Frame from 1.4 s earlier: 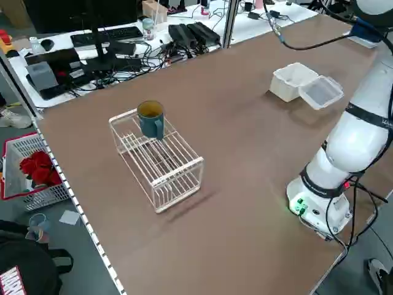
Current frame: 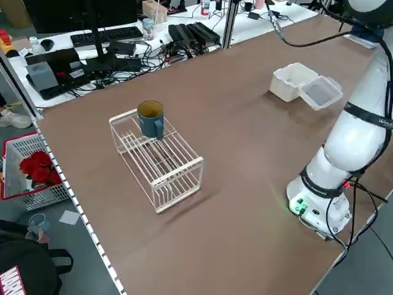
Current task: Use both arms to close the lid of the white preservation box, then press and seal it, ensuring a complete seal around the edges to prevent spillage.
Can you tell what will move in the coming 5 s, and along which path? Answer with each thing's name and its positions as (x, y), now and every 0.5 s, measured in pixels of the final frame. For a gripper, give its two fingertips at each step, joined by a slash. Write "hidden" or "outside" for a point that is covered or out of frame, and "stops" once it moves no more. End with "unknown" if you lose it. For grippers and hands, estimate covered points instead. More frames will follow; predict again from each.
right gripper: outside outside outside (336, 79)/(357, 84) (333, 86)/(353, 91) (330, 93)/(349, 98) (331, 96)/(347, 100) (332, 99)/(345, 102) (333, 102)/(343, 104) (333, 101)/(337, 104) (332, 100)/(335, 101)

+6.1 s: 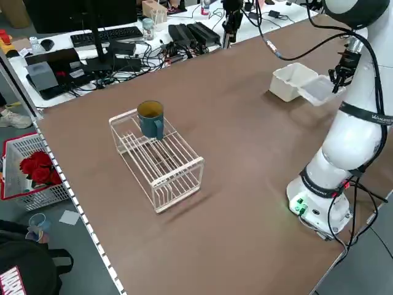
white box with hinged lid: (305, 84) (302, 79) (298, 74) (299, 75) (299, 75) (299, 75) (299, 74) (298, 73) (299, 73) stops
right gripper: (333, 92)/(336, 93) (329, 82)/(332, 83) (325, 71)/(329, 73) (326, 71)/(330, 73) (327, 69)/(331, 70) (328, 65)/(332, 66) (330, 60)/(333, 62) (329, 56)/(332, 57) (327, 52)/(331, 53) (325, 49)/(329, 50) (321, 46)/(325, 47)

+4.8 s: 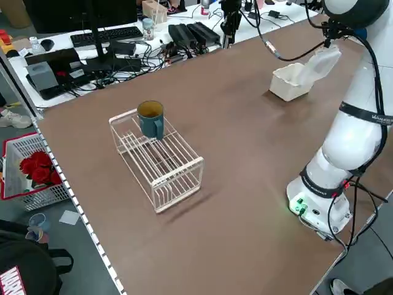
white box with hinged lid: (303, 75) (300, 76) (297, 77) (295, 78) stops
left gripper: (231, 44)/(228, 36) (231, 45)/(228, 37) (231, 45)/(228, 38) (232, 47)/(229, 39) (237, 53)/(234, 44) (245, 59)/(242, 50) (257, 66)/(255, 58) (267, 73)/(266, 65) (272, 77)/(272, 68) (277, 80)/(278, 71) (277, 81)/(278, 72)
right gripper: (324, 47)/(328, 48) (316, 44)/(321, 46) (308, 41)/(313, 43) (301, 41)/(307, 43) (300, 53)/(304, 54) (298, 61)/(302, 62) (296, 64)/(299, 65) (295, 67)/(297, 67) (295, 68)/(297, 68) stops

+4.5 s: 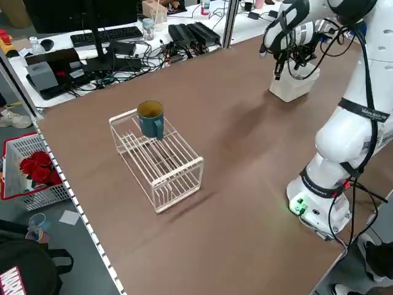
right gripper: (295, 69)/(297, 69) (294, 69)/(300, 70) (294, 69)/(303, 70) (294, 69)/(303, 70) (294, 69)/(304, 70) (294, 69)/(304, 70) (294, 69)/(304, 70) (294, 69)/(304, 70) (294, 69)/(305, 70) (294, 69)/(305, 68) (297, 65)/(305, 63)

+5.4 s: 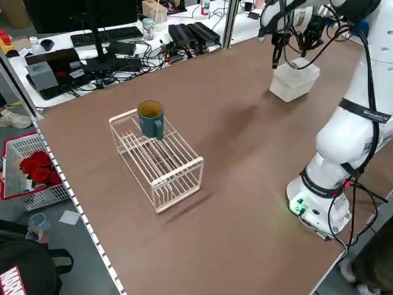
left gripper: (274, 68)/(276, 60) (290, 58)/(292, 51) (299, 56)/(301, 51) (303, 61)/(305, 57) (304, 63)/(306, 59) (304, 63)/(306, 60) (304, 63)/(306, 60) (304, 63)/(306, 60) (297, 62)/(300, 58) (290, 61)/(293, 56) (284, 63)/(287, 58)
right gripper: (302, 57)/(305, 57) (308, 50)/(311, 51) (311, 52)/(314, 53) (313, 60)/(315, 60) (313, 63)/(316, 63) (313, 64)/(316, 64) (313, 64)/(316, 64) (313, 65)/(316, 65) (308, 54)/(312, 55) (304, 43)/(307, 44) (298, 40)/(301, 41)

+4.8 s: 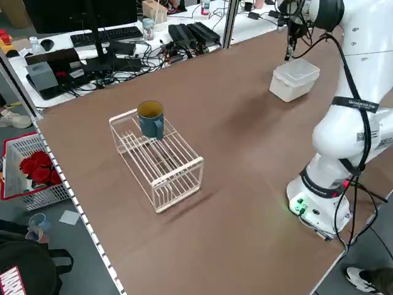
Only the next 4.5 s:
left gripper: (286, 60)/(289, 55) (281, 68)/(284, 62) (282, 69)/(284, 64) stops
right gripper: (301, 37)/(305, 37) (293, 45)/(297, 45) (290, 50)/(294, 50) (290, 52)/(294, 52) (290, 54)/(294, 54) (290, 56)/(294, 56) stops

